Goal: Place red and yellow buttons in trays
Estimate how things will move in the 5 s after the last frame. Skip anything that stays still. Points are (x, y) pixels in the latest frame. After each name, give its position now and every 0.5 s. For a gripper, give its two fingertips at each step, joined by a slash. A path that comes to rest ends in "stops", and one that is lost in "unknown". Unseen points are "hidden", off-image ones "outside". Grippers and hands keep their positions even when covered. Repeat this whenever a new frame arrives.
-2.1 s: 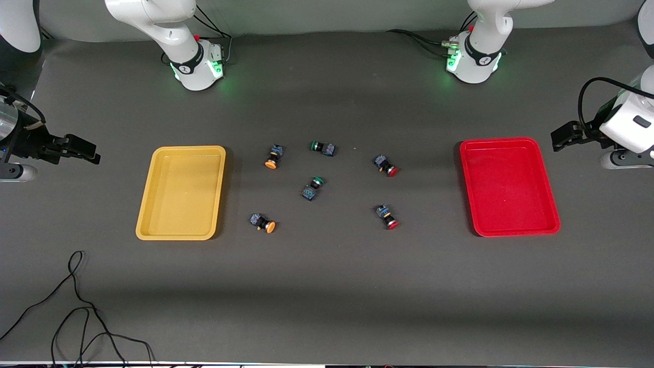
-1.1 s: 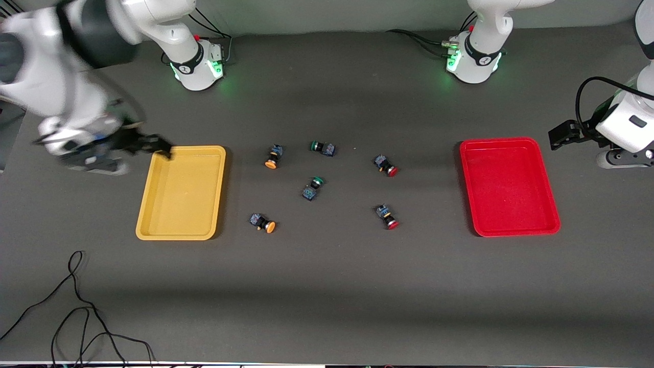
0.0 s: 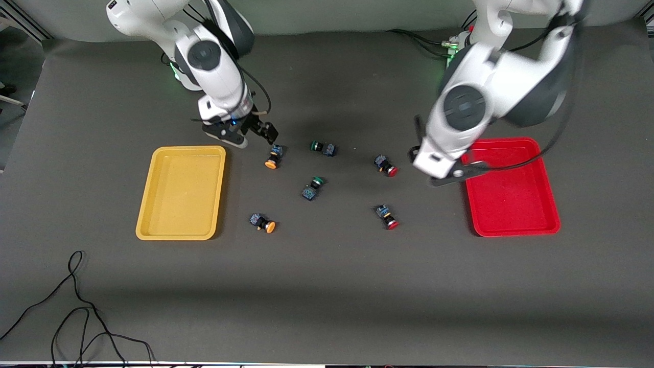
yellow push button: (274, 156) (274, 157) (272, 157) (249, 160) (221, 163) (168, 186) (154, 196) (161, 200) (167, 202) stops
red push button: (385, 165) hidden hidden hidden hidden (483, 165) hidden hidden hidden hidden hidden
robot's left gripper: (423, 158)/(457, 148) (382, 164)/(408, 151) (379, 171)/(401, 158) (381, 170)/(391, 163) (388, 164)/(399, 157) (465, 168)/(476, 163) (484, 169)/(495, 166) (487, 171)/(507, 165) (448, 183)/(478, 176) (383, 211)/(409, 199) (376, 227)/(399, 214)
robot's right gripper: (247, 133)/(271, 143) (258, 154)/(280, 162) (264, 157)/(278, 163) (269, 158)/(278, 161) (219, 167)/(231, 167) (143, 194)/(155, 194) (154, 203)/(163, 202) (152, 208)/(171, 205) (129, 211)/(158, 206) (184, 217)/(215, 205) (238, 229)/(263, 212)

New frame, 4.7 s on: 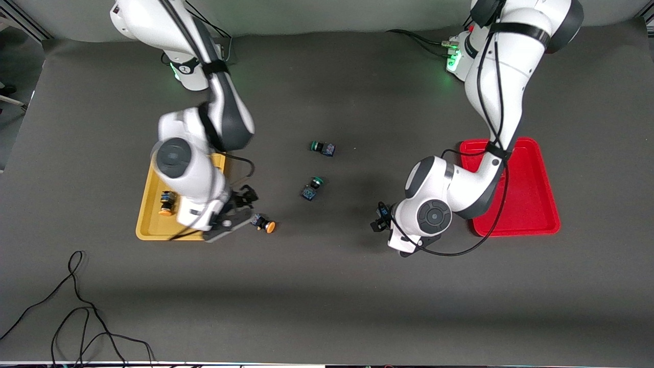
yellow push button: (263, 223) (263, 223) (263, 223) (263, 223) hidden hidden (175, 206) (191, 203) stops
red push button: (386, 217) (385, 217) (390, 212) (452, 200) (515, 195) stops
robot's left gripper: (378, 222)/(402, 209) (377, 226)/(393, 216) (384, 214)/(392, 210) (446, 205)/(456, 202) (509, 201)/(519, 200) (518, 195)/(527, 194) (514, 194)/(544, 192) (540, 187)/(576, 184) (555, 172)/(596, 172) (562, 148)/(606, 147) (560, 143)/(606, 141)
robot's right gripper: (220, 222)/(249, 207) (247, 234)/(270, 216) (254, 237)/(273, 219) (259, 235)/(269, 225) (256, 227)/(263, 220) (196, 217)/(206, 212) (169, 213)/(178, 212) (185, 208)/(195, 207) (164, 214)/(191, 211) (133, 206)/(165, 203) (92, 196)/(129, 193)

